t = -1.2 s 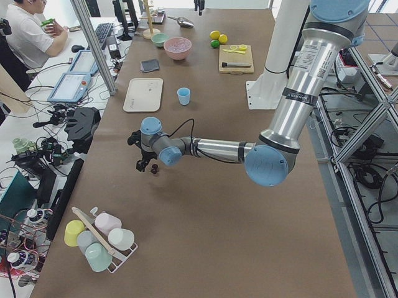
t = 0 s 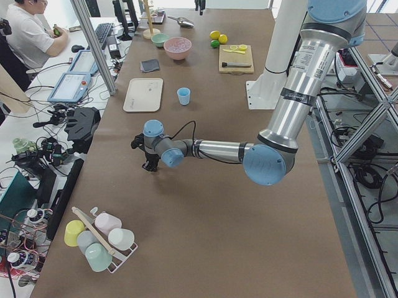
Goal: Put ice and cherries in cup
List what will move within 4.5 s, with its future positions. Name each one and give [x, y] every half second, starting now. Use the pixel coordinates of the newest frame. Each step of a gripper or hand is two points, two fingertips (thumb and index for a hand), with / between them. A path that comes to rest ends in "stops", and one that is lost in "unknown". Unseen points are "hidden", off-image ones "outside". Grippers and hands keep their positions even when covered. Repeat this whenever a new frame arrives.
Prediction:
dark cherries: [154, 168] [149, 140] [150, 116] [162, 101] [175, 86] [180, 86] [183, 88] hidden hidden hidden
person's hand: [56, 27]/[53, 25] [55, 30]/[51, 28] [55, 31]/[52, 30] [57, 31]/[59, 29] [60, 30]/[66, 29] [61, 30]/[67, 29] [61, 30]/[68, 29] [67, 30]/[73, 30] [76, 29]/[82, 30] [75, 28]/[82, 29]
robot's left gripper: [151, 171]/[155, 166] [144, 152]/[148, 148] [148, 108]/[151, 104] [166, 84]/[169, 81] [174, 85]/[176, 81] [179, 89]/[181, 85] [182, 89]/[184, 86] [179, 92]/[183, 83] [156, 101]/[161, 89] [133, 145]/[141, 129]

